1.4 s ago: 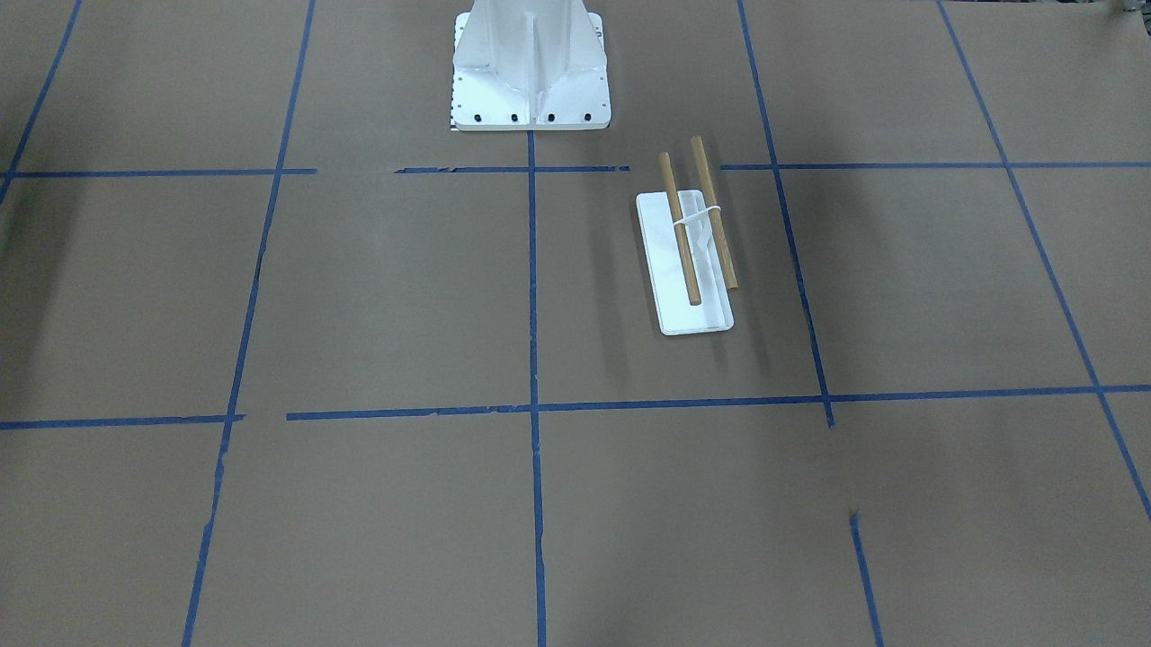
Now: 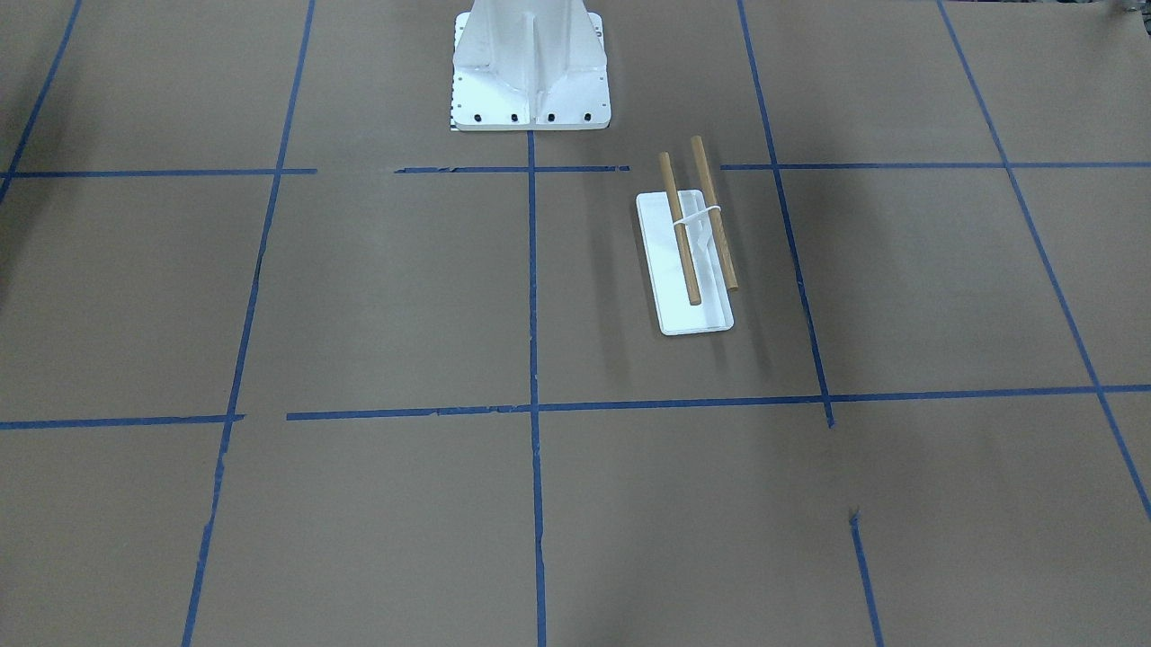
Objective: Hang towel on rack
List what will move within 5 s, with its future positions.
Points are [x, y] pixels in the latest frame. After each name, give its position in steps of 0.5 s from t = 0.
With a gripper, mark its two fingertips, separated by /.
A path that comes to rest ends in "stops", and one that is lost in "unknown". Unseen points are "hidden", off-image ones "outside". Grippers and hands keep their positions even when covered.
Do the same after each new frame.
purple towel: hidden hidden hidden hidden hidden hidden hidden [374, 246] [405, 234] [464, 210] [494, 200]
robot's left gripper: outside outside outside outside outside outside outside/[1120, 227] [1015, 267]/[970, 247] [910, 267]/[867, 247] [782, 255]/[740, 244] [676, 215]/[633, 198]
robot's right gripper: outside outside outside outside outside outside outside [221, 180]/[220, 180] [386, 141]/[385, 141] [447, 121]/[446, 121] [488, 111]/[487, 112]

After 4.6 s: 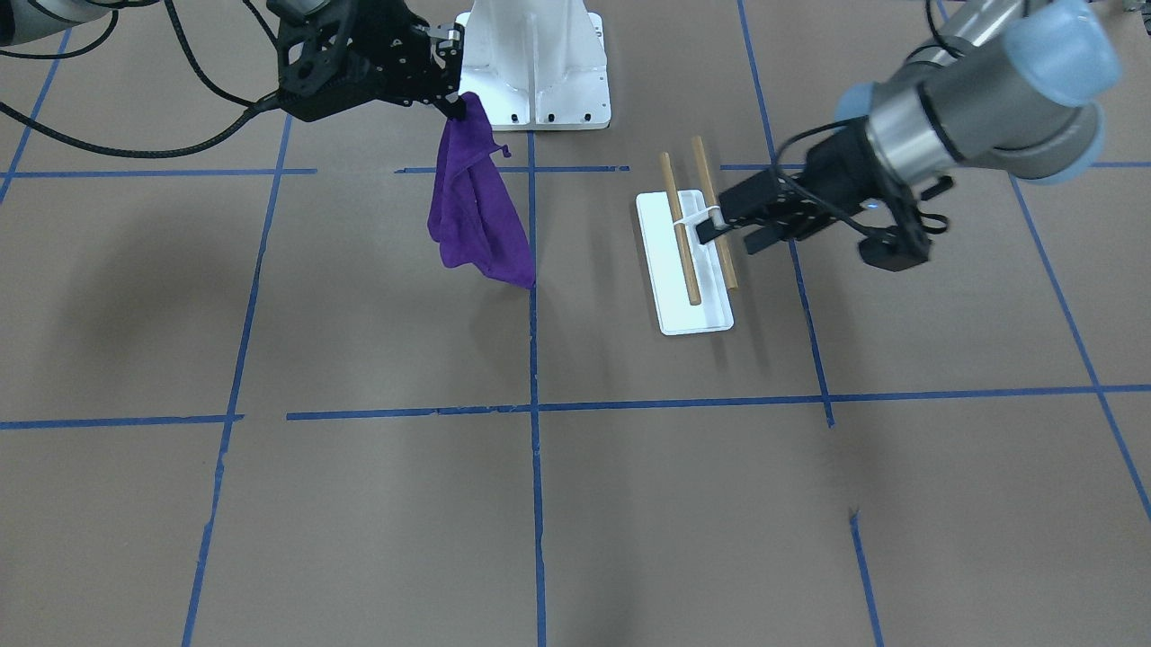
purple towel: [477, 205] [498, 199] [519, 191] [524, 190] [528, 189] [531, 200] [561, 216] [615, 231] [640, 232] [659, 229] [677, 227]
robot's left gripper: [748, 248]/[703, 237] [664, 205]/[622, 187] [585, 173]/[547, 154] [544, 160]/[509, 142] [531, 158]/[505, 145] [517, 152]/[517, 151] [532, 159]/[531, 158] [648, 170]/[648, 170] [795, 178]/[795, 178] [837, 193]/[837, 193] [855, 217]/[847, 213]
robot's right gripper: [457, 116]/[456, 117] [493, 111]/[492, 111] [510, 105]/[509, 106] [518, 100]/[518, 100] [520, 99]/[519, 100] [520, 97]/[519, 98] [510, 91]/[474, 112] [439, 116]/[372, 146] [406, 156]/[339, 179] [387, 184]/[319, 204] [373, 194]/[305, 212]

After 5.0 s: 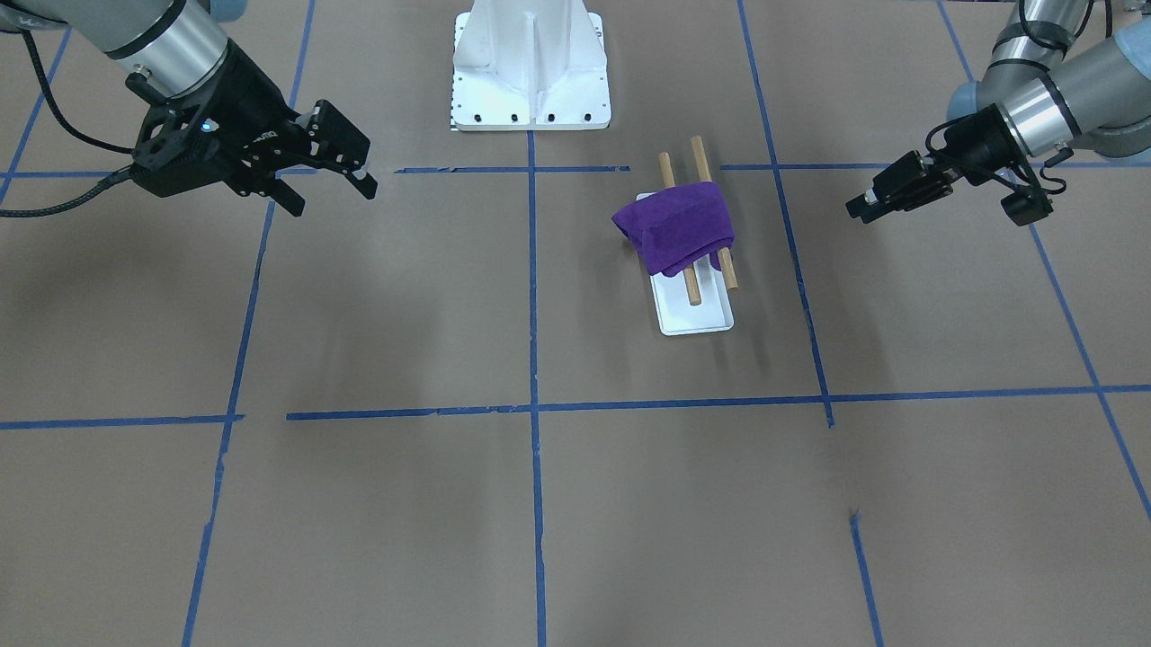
robot's left gripper: [858, 218]/[848, 214] [910, 232]/[887, 220] [1014, 259]/[975, 234] outside/[1122, 274] outside outside outside outside outside outside outside
robot's right gripper: [369, 196]/[301, 213] [267, 237]/[197, 248] [90, 285]/[7, 297] outside outside outside outside outside outside outside outside

